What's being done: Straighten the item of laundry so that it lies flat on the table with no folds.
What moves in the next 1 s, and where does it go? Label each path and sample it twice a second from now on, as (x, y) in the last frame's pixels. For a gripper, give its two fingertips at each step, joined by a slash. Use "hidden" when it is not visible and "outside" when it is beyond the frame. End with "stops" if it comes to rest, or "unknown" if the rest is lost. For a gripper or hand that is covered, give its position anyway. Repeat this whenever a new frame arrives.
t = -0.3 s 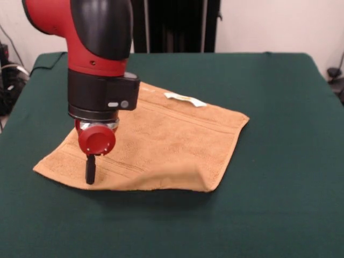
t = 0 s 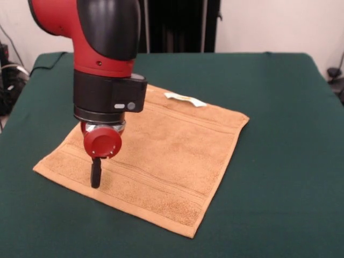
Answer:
gripper: (96, 187)/(96, 187) (95, 187)/(95, 187) (116, 146)/(116, 146)

